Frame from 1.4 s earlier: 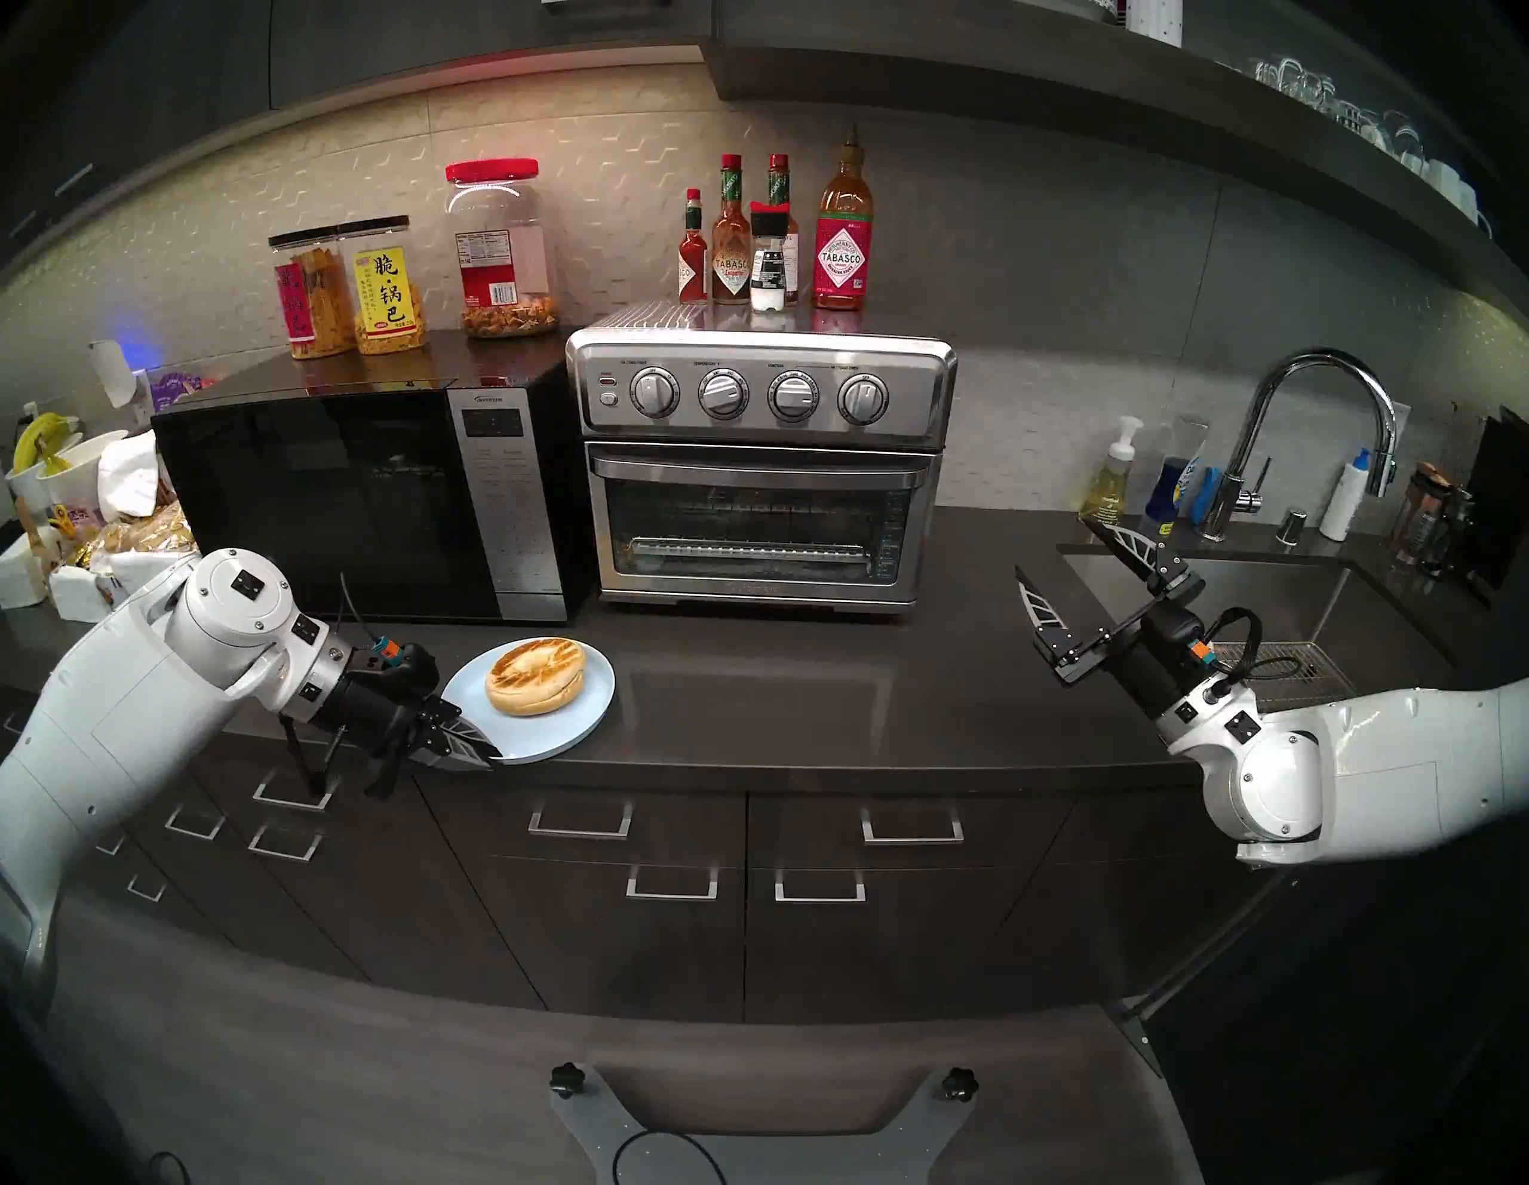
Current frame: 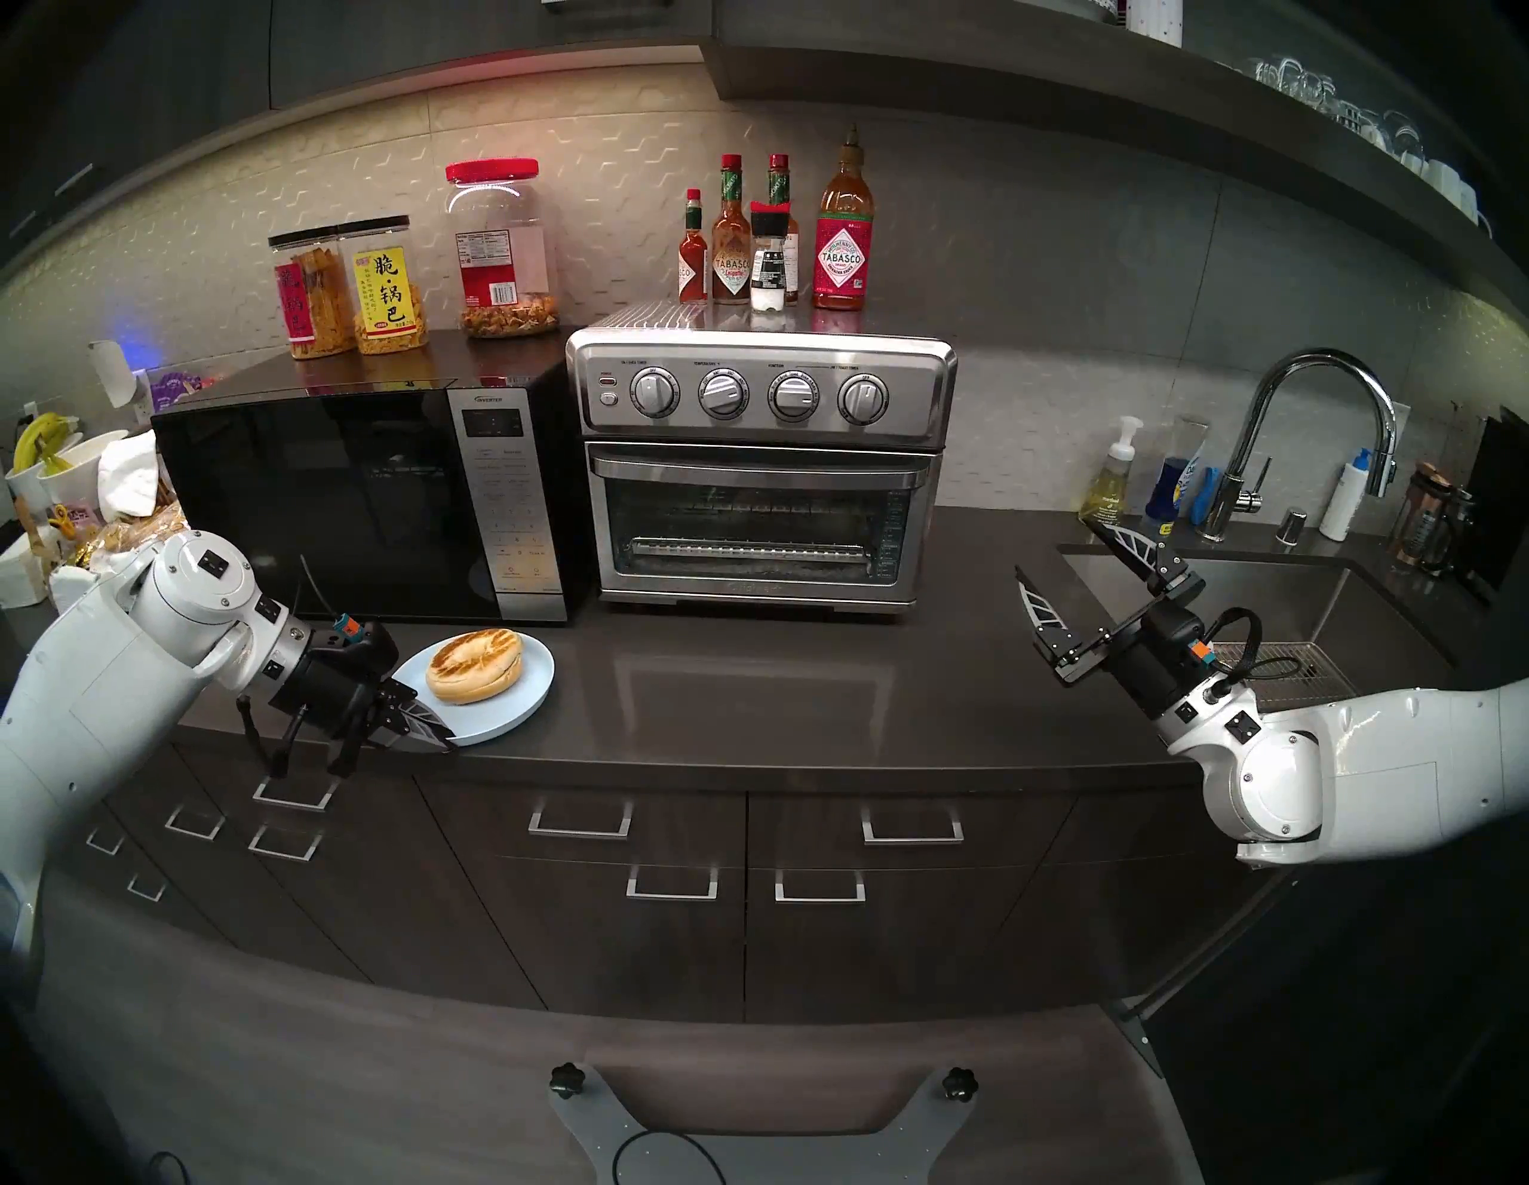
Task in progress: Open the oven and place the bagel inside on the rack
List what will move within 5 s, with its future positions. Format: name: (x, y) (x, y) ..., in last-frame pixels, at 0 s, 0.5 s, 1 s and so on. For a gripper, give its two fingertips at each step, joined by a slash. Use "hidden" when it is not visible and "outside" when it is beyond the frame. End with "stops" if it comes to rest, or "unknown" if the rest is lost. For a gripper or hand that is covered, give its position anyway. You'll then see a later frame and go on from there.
robot's left gripper: (455, 746)/(454, 749) (473, 708)/(467, 771) (475, 642)/(470, 707) (466, 605)/(479, 662) (477, 599)/(507, 653) (432, 566)/(478, 611) (391, 568)/(450, 607) (385, 596)/(449, 632) stops
robot's right gripper: (1088, 527)/(1019, 574) (1088, 527)/(1019, 574) (1088, 527)/(1019, 574) (1088, 528)/(1019, 575) (1088, 528)/(1019, 575) (1088, 528)/(1019, 575) (1088, 528)/(1019, 575) (1088, 527)/(1019, 575) (1045, 511)/(975, 566) (1003, 493)/(930, 559) (903, 460)/(832, 537)

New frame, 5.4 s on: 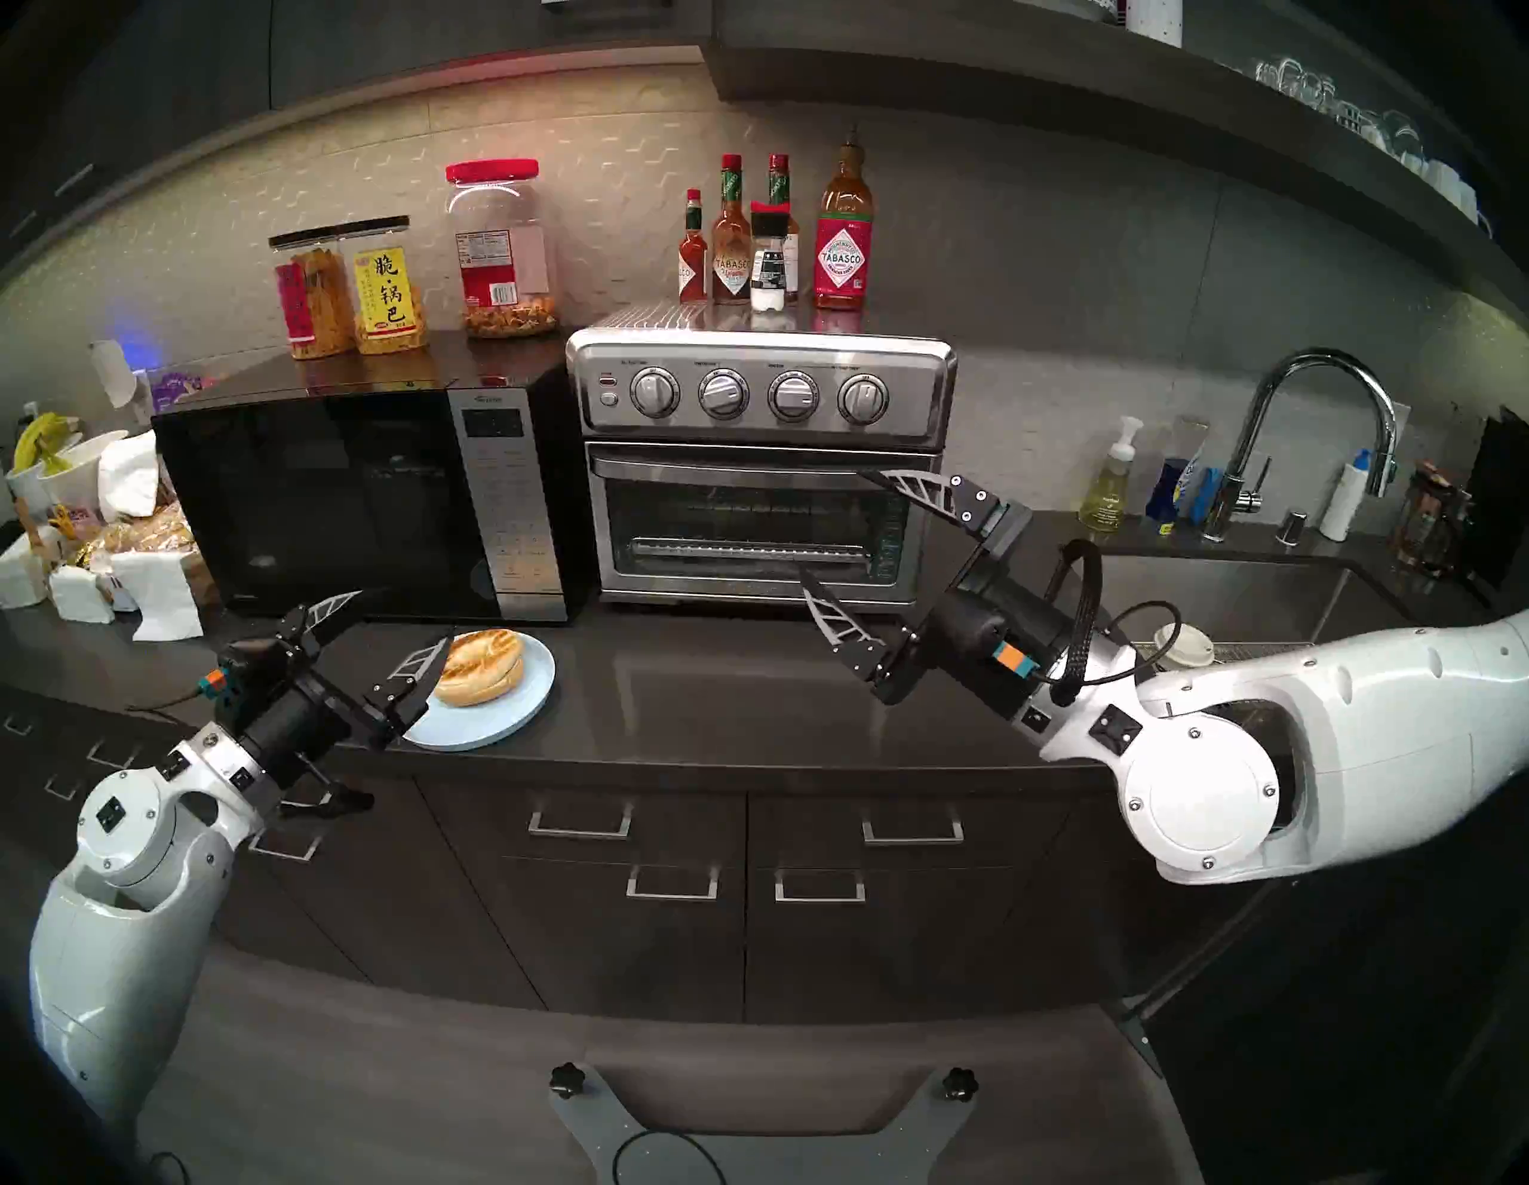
robot's right gripper: (870, 482)/(808, 575) (839, 448)/(791, 537) (803, 481)/(769, 564) (811, 460)/(779, 540) (806, 456)/(779, 534) (802, 455)/(777, 532) (802, 432)/(779, 507) (789, 477)/(787, 481) (811, 435)/(789, 510) (809, 438)/(790, 501) (803, 491)/(798, 509)

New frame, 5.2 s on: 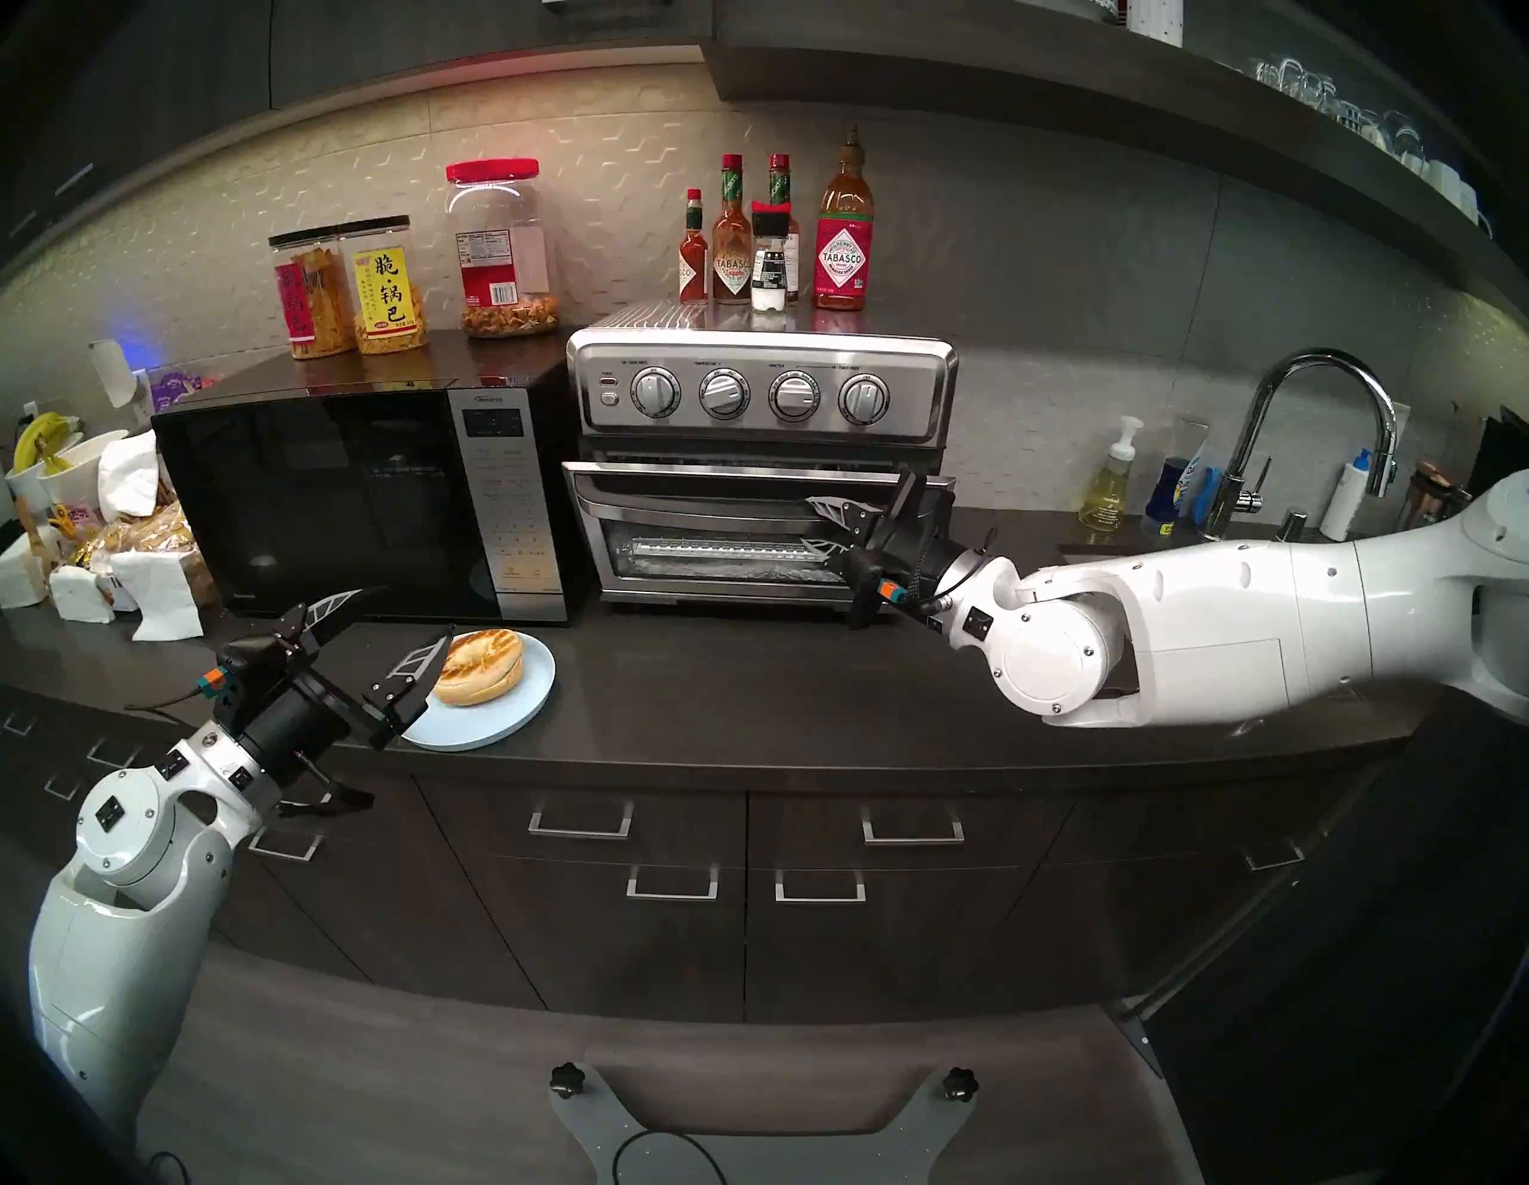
toaster oven door: (757, 535) (757, 546) (759, 560) (763, 579) (764, 591) (764, 594) (764, 597) (763, 624) (760, 638) stops
robot's right gripper: (804, 502)/(799, 520) (807, 527)/(800, 544) (813, 567)/(805, 583) (824, 604)/(817, 620) (837, 644)/(831, 658) (838, 671)/(837, 673) (854, 654)/(853, 656) (854, 711)/(853, 714) (893, 705)/(860, 779) (971, 641)/(915, 715) (1059, 604)/(988, 676)

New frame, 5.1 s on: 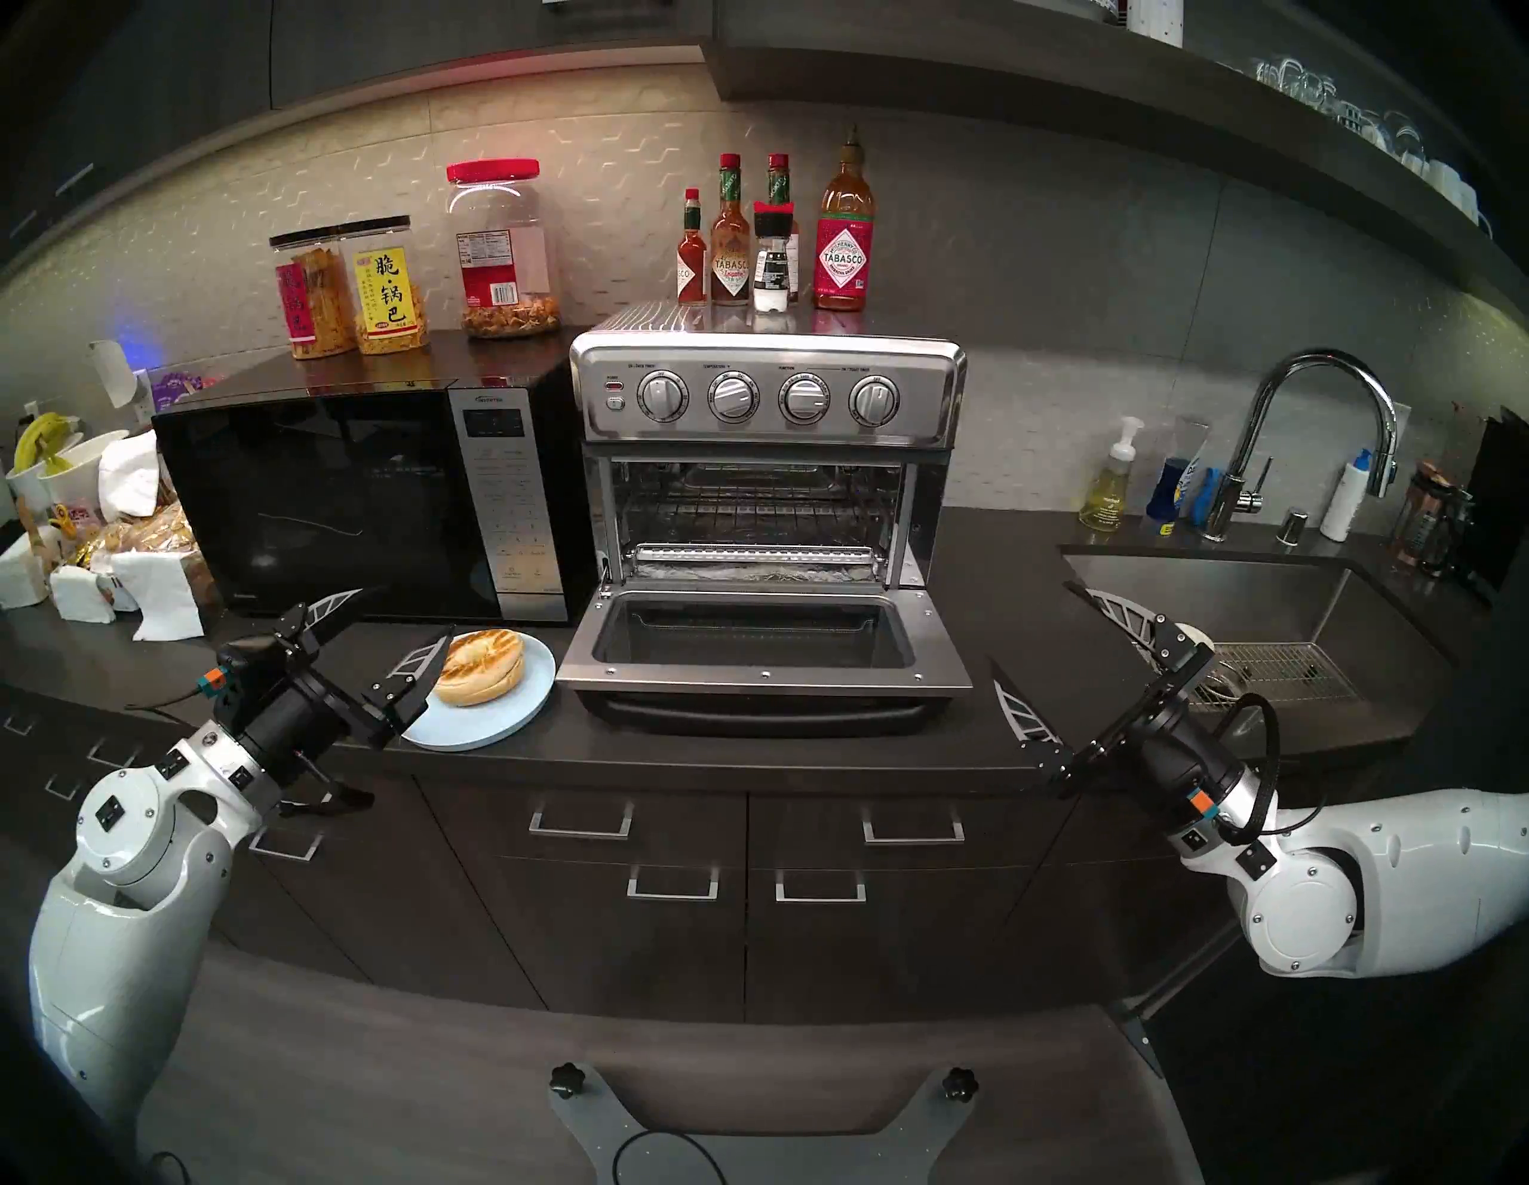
robot's right gripper: (1069, 594)/(995, 665) (1065, 565)/(992, 638) (1027, 606)/(974, 683) (1033, 589)/(976, 657) (1017, 613)/(963, 683) (1011, 607)/(958, 682) (1029, 595)/(978, 667) (1029, 604)/(978, 676) (1094, 584)/(1044, 647) (1156, 564)/(1107, 619) (1143, 555)/(1094, 609)

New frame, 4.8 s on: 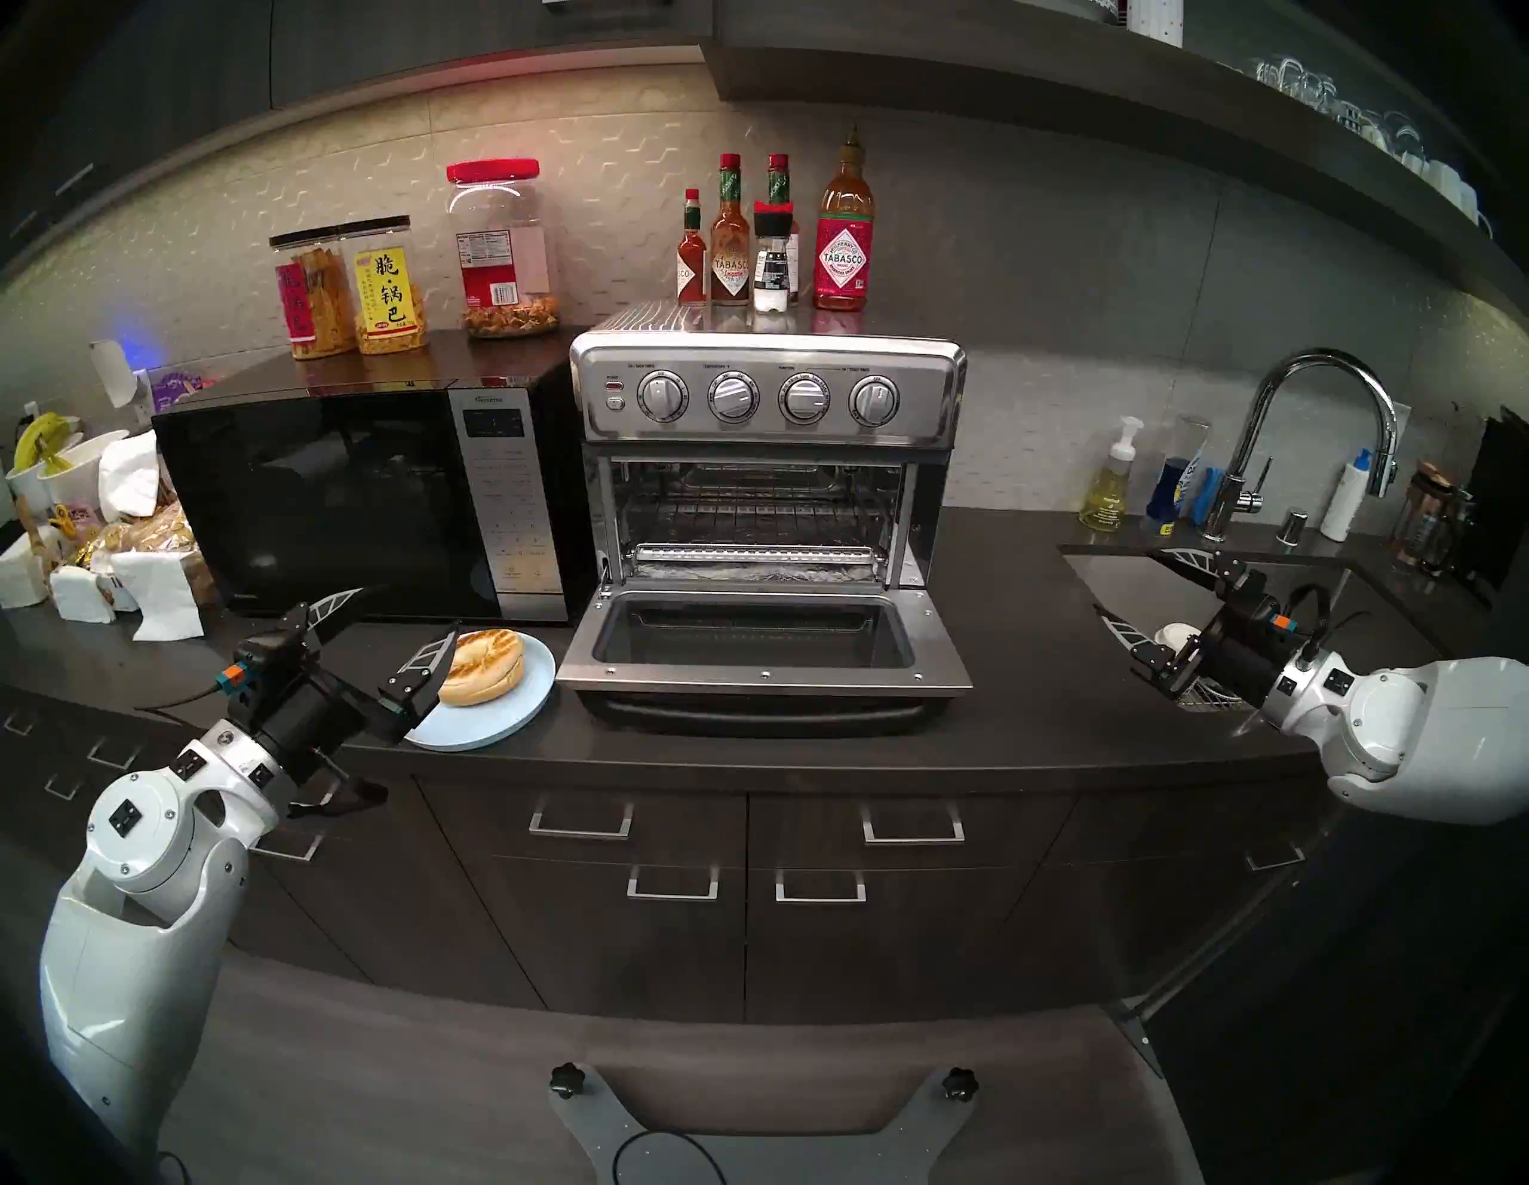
robot's left gripper: (384, 591)/(454, 624) (371, 586)/(439, 616) (276, 610)/(347, 634) (236, 651)/(312, 670) stops
robot's right gripper: (1149, 557)/(1100, 611) (1135, 559)/(1088, 613) (1131, 557)/(1084, 611) (1131, 556)/(1084, 610) (1130, 556)/(1083, 610) (1126, 558)/(1079, 612) (1077, 585)/(1033, 650) (1036, 587)/(991, 659) (980, 589)/(932, 670) (923, 597)/(872, 684) (900, 595)/(846, 683)

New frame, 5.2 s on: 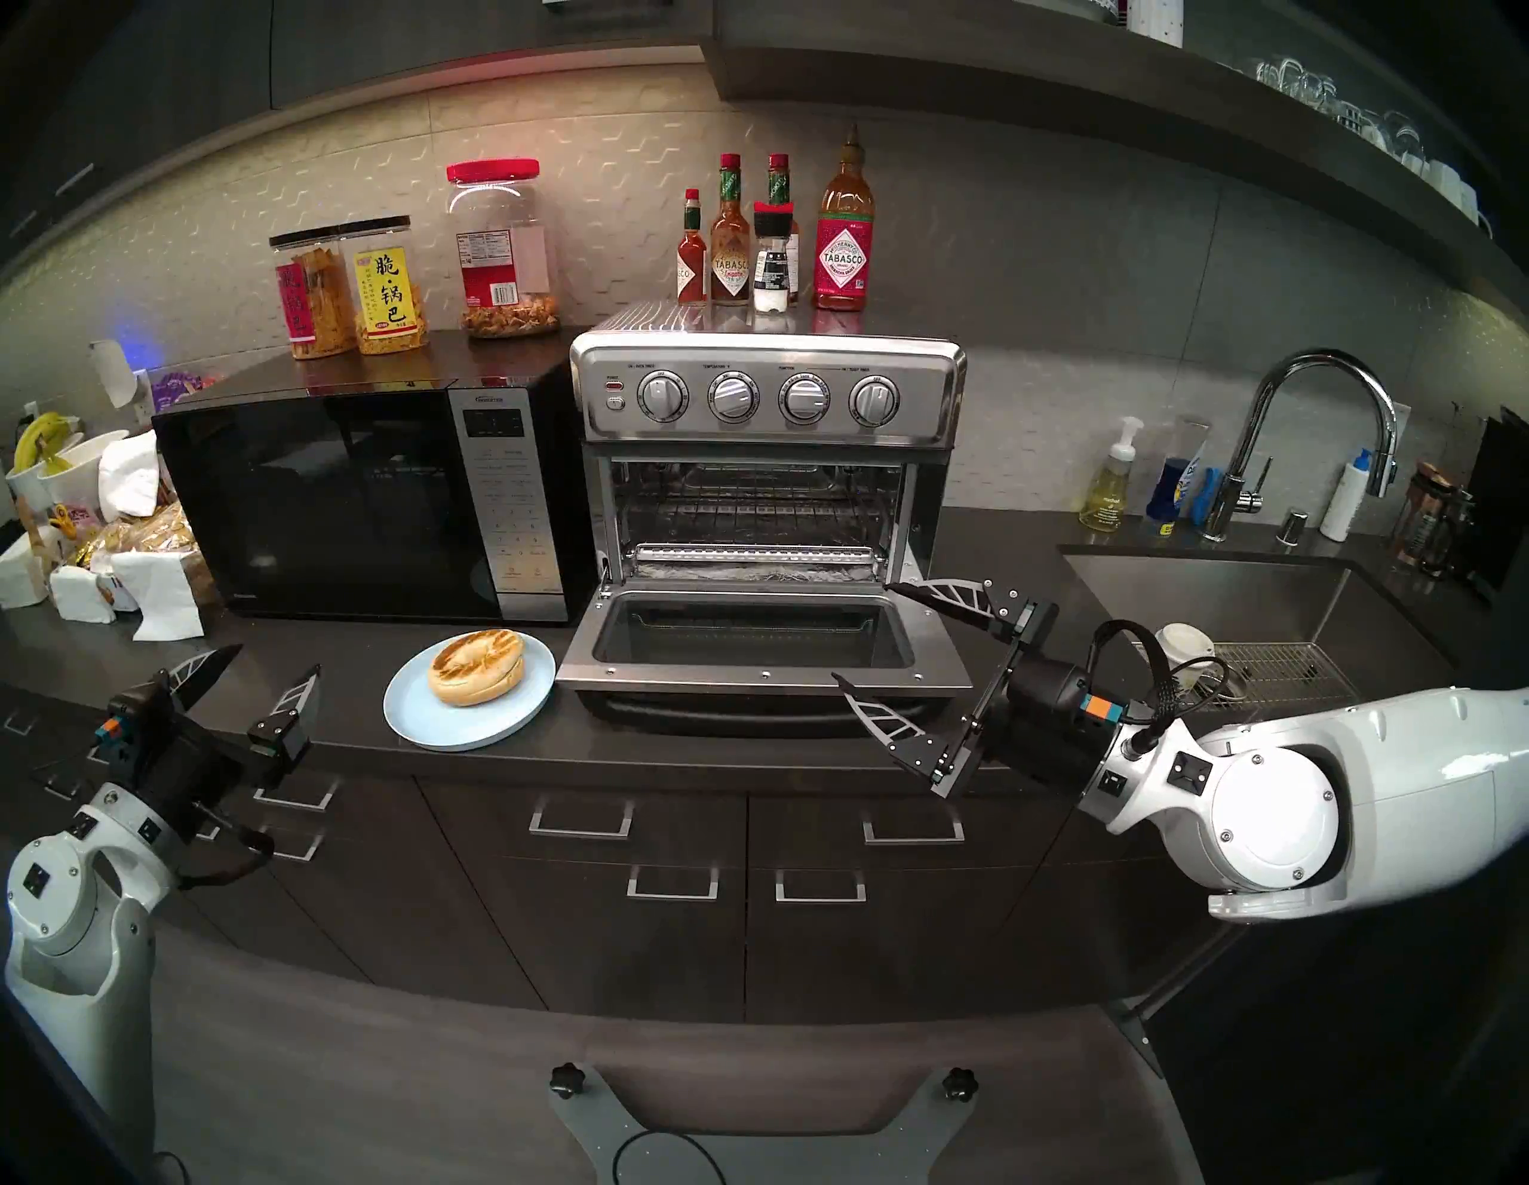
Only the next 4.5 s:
robot's right gripper: (897, 594)/(843, 682) (831, 590)/(775, 679) (739, 602)/(683, 698) (667, 598)/(611, 688) (601, 613)/(547, 703) (536, 641)/(494, 744) (490, 626)/(456, 726) (465, 630)/(446, 727) (482, 598)/(462, 685) (481, 640)/(464, 726)

